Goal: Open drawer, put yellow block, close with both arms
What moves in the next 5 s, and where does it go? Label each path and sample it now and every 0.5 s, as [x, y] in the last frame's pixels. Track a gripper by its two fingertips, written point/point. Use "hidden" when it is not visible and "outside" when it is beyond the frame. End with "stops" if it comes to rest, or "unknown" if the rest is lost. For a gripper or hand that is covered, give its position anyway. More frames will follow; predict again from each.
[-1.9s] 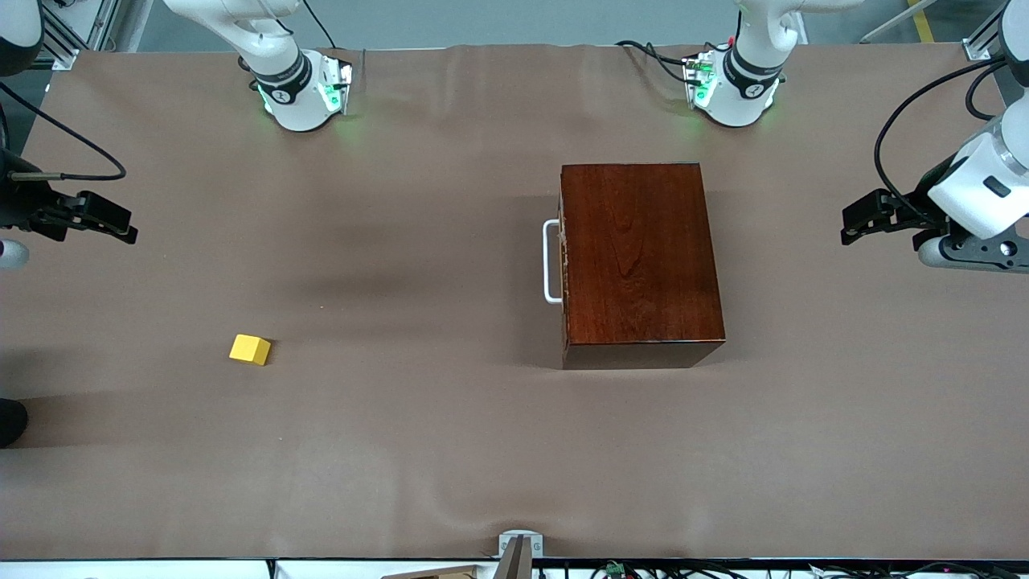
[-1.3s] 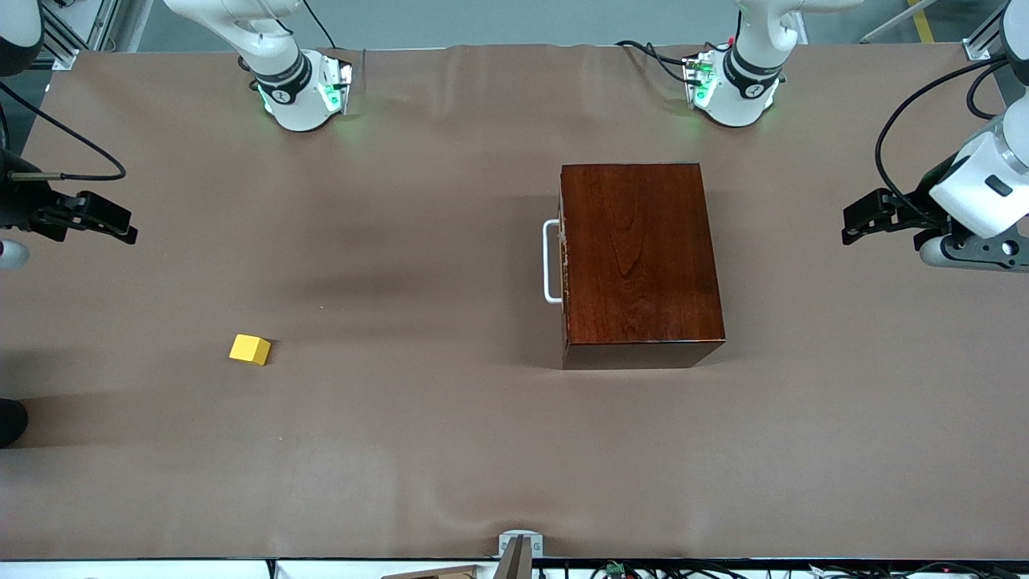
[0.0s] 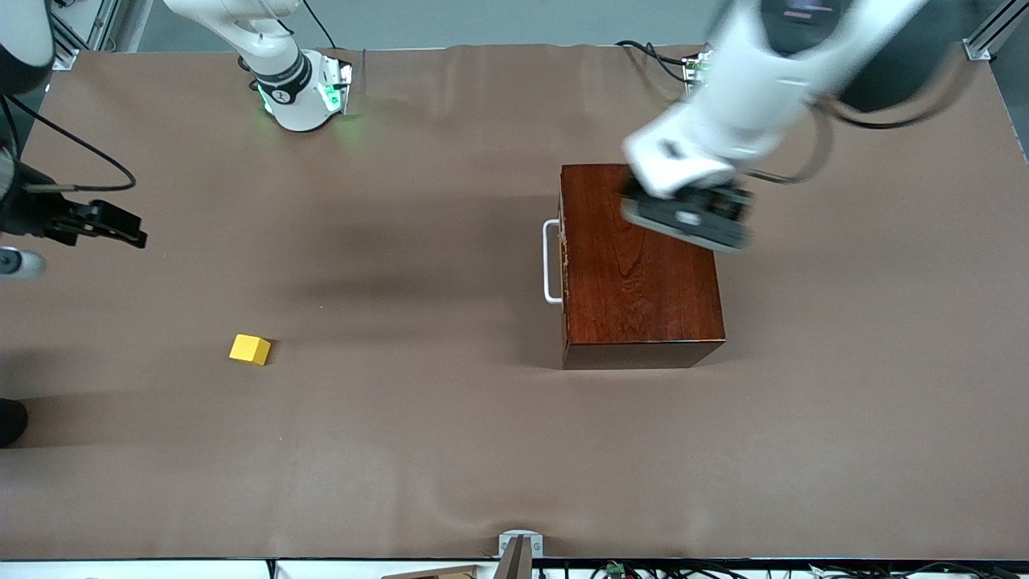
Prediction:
wooden drawer with white handle: [629, 264] [629, 264] [629, 264] [629, 264] [629, 264] [629, 264] [628, 264] [621, 264] [596, 264] [573, 264] [558, 264]
robot's left gripper: [635, 212]/[696, 232] [508, 189]/[561, 203] [503, 222]/[550, 231] [501, 238]/[546, 246] [501, 244]/[543, 252] [508, 254]/[550, 257] [506, 260]/[549, 261] [497, 265]/[540, 266] [470, 267]/[514, 269] [446, 264]/[491, 268] [429, 262]/[474, 267]
robot's right gripper: [79, 240]/[143, 242] [160, 290]/[214, 290] [179, 312]/[230, 313] [189, 315]/[238, 315] [193, 324]/[241, 325] [187, 349]/[233, 353] [216, 362]/[258, 371] [229, 360]/[268, 368] [231, 352]/[270, 360] [236, 354]/[261, 358] [225, 355]/[250, 355]

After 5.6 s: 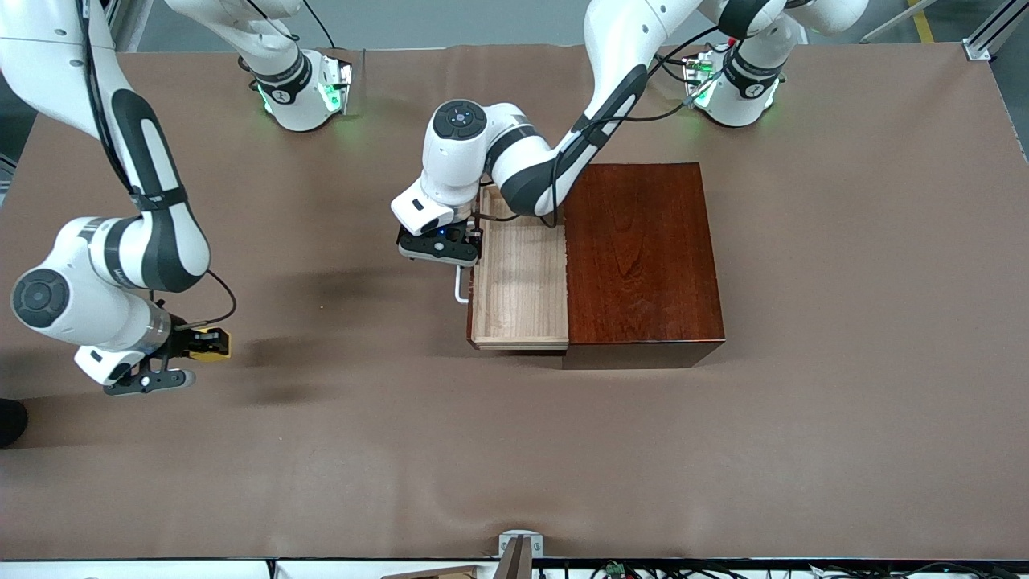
yellow block: [211, 343] [248, 332] [285, 321] [326, 308] [396, 276] [467, 245] [493, 251] [502, 266] [508, 274] stops
robot's left gripper: [413, 256]/[458, 263] [426, 259]/[476, 263] [582, 242]/[643, 230] [783, 242]/[847, 227] [839, 253]/[901, 250] stops
robot's right gripper: [195, 353]/[222, 350] [177, 352]/[206, 345] [221, 343]/[250, 333] [315, 322]/[342, 305] [396, 301]/[411, 273] [476, 259]/[476, 231] [507, 258]/[503, 232] [516, 280]/[512, 255] [519, 288]/[515, 263] [525, 295]/[520, 258] [503, 290]/[500, 244]

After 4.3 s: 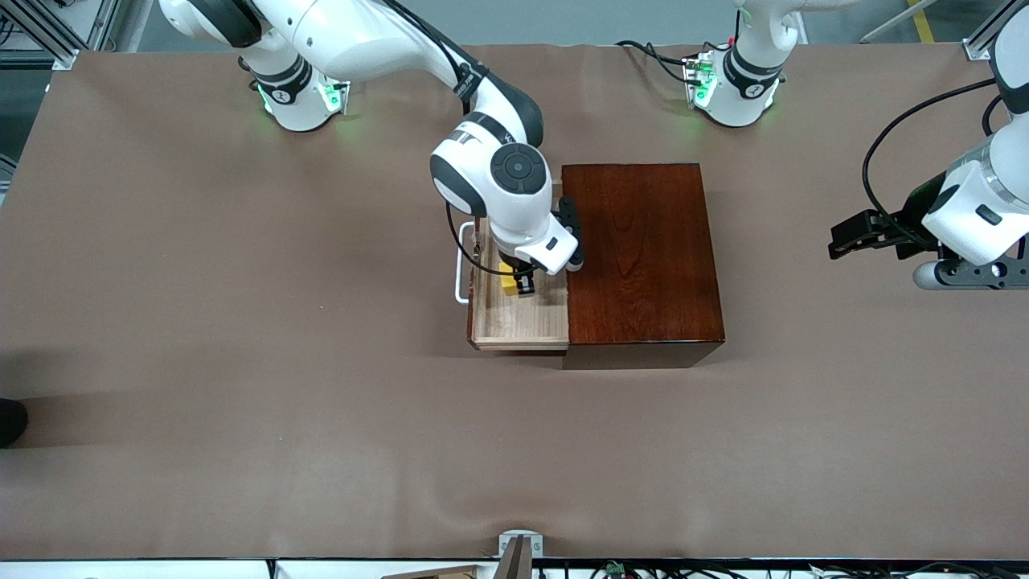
yellow block: [513, 277] [513, 277] [514, 277] [514, 277] [514, 277] [514, 277] [514, 277] [514, 277] [517, 277] [529, 277] [555, 278]
wooden drawer with white handle: [540, 264] [540, 264] [540, 264] [540, 264] [540, 264] [540, 264] [540, 264] [540, 264] [543, 264] [557, 264] [592, 264]
robot's left gripper: [834, 254]/[897, 253] [833, 254]/[896, 253] [832, 253]/[895, 253] [827, 253]/[890, 253] [722, 218]/[786, 234] [552, 144]/[601, 178] [449, 185]/[470, 228] [459, 243]/[460, 285] [462, 243]/[462, 284] [479, 236]/[478, 279] [514, 234]/[515, 277]
robot's right gripper: [523, 290]/[519, 263] [517, 295]/[511, 251] [455, 311]/[461, 261] [320, 361]/[353, 310] [163, 350]/[213, 307] [107, 292]/[163, 264] [96, 230]/[154, 217] [104, 205]/[161, 200] [63, 204]/[125, 201] [52, 203]/[115, 200] [31, 201]/[98, 199]

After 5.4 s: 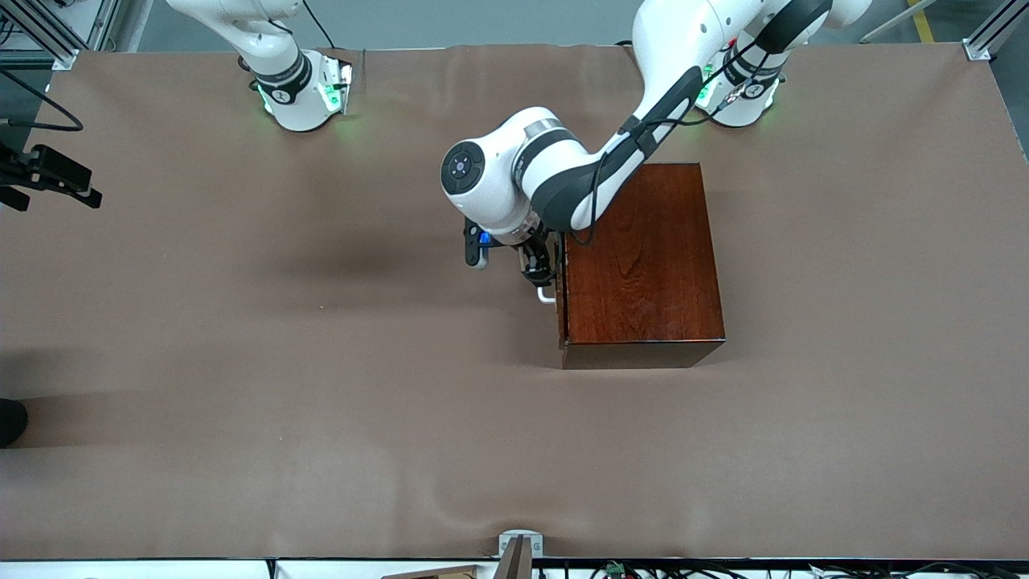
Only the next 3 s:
robot's left gripper: [549, 232]/[552, 275] [556, 232]/[560, 276] [518, 234]/[539, 272] [612, 192]/[673, 212] [780, 232]/[850, 235] [830, 245]/[892, 242] [843, 225]/[908, 229]

